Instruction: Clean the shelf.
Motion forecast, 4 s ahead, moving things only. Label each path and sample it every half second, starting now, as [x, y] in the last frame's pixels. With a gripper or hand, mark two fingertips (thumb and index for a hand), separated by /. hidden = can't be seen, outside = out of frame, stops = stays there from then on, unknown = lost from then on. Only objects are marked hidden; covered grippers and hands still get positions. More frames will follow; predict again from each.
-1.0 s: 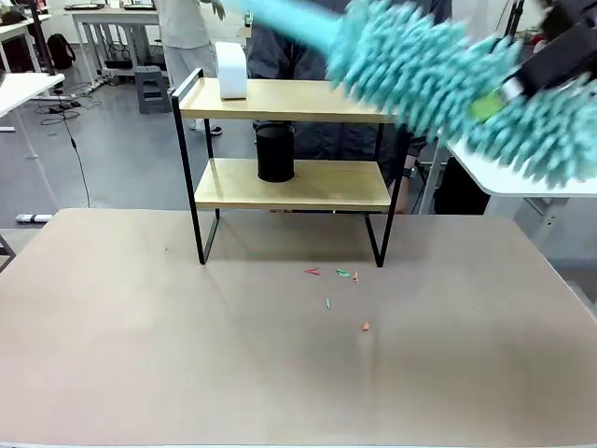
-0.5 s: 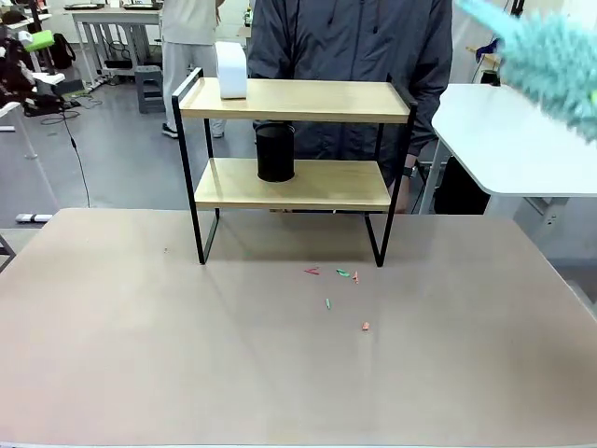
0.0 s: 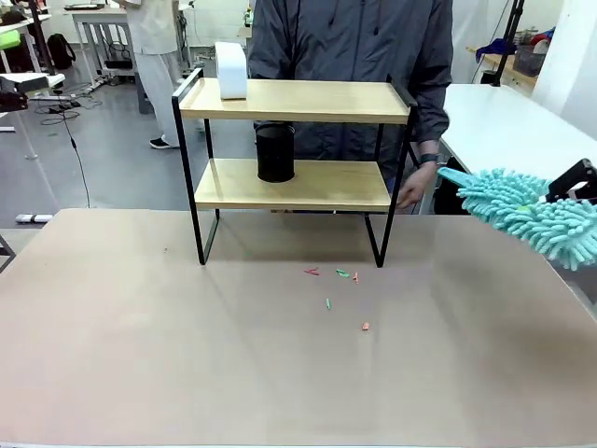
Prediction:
turquoise microfiber duster: [533, 216] [534, 209] [535, 202] [525, 186] [499, 155] [421, 84] [369, 45] [358, 45] [346, 45]
human hand: [400, 198]/[400, 207] [429, 181]/[431, 189] [458, 164]/[462, 171] [462, 155]/[465, 163] [443, 150]/[443, 159] [399, 131]/[397, 139] [370, 119]/[367, 126] [363, 119]/[360, 127] [355, 119]/[352, 127]
robot's left gripper: [15, 35]/[49, 80] [19, 36]/[52, 80] [19, 36]/[52, 80] [19, 36]/[52, 80] [53, 71]/[81, 115] [143, 192]/[149, 228] [131, 182]/[138, 219] stops
robot's right gripper: [526, 224]/[523, 216] [538, 213]/[536, 205] [537, 215]/[534, 206] [549, 229]/[536, 186] [553, 225]/[540, 179] [512, 204]/[505, 154] [457, 208]/[451, 158] [473, 201]/[467, 151] [472, 202]/[466, 152]

